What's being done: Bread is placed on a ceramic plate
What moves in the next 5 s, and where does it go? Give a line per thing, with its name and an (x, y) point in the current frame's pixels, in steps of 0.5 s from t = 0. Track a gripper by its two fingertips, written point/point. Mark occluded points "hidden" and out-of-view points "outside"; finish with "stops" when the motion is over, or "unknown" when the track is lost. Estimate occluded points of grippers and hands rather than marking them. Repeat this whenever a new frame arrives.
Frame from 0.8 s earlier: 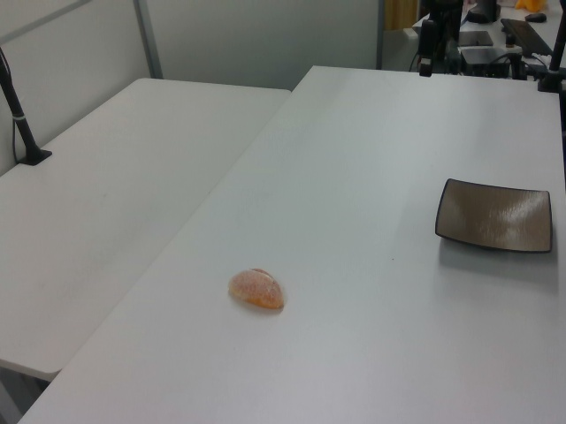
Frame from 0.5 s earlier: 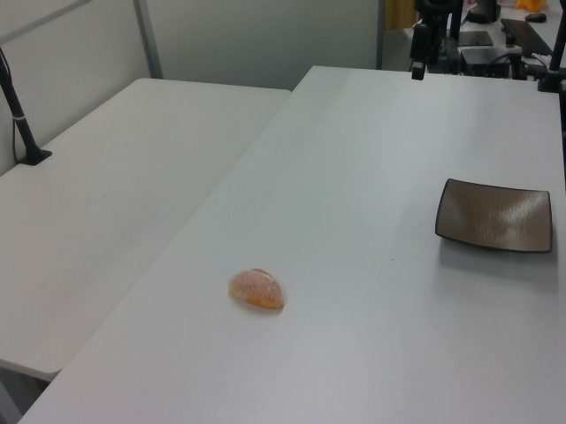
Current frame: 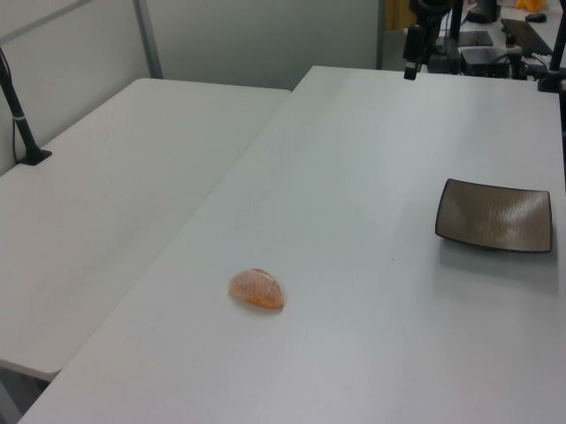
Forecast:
bread: (256, 289) (256, 289) (256, 289) (256, 289) (256, 289) (256, 289) (256, 288) (253, 282) (279, 228) (376, 184) (460, 184)
gripper: (423, 65)/(410, 80) (384, 93)/(372, 109) (332, 147)/(310, 159) (306, 202)/(281, 217) (282, 244)/(256, 261) (276, 266)/(252, 287) (271, 278)/(250, 297) (262, 281)/(252, 290) (278, 227)/(269, 235) (379, 181)/(376, 191) (459, 175)/(463, 186)

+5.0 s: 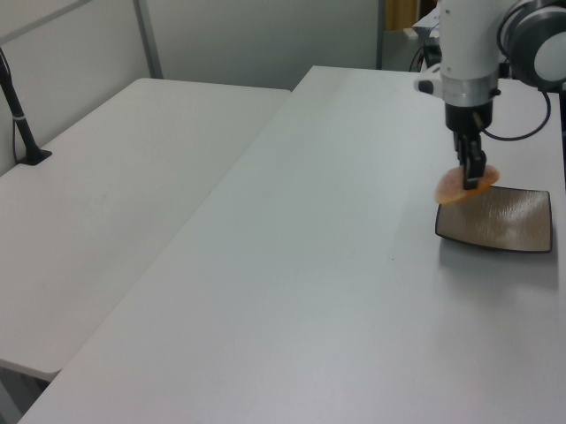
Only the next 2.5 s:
bread: (466, 184) (486, 207) (496, 219) stops
gripper: (463, 176)/(467, 187) (484, 187)/(488, 198) (483, 191)/(492, 215) (456, 165)/(461, 191) (410, 103)/(396, 123) (416, 81)/(400, 99)

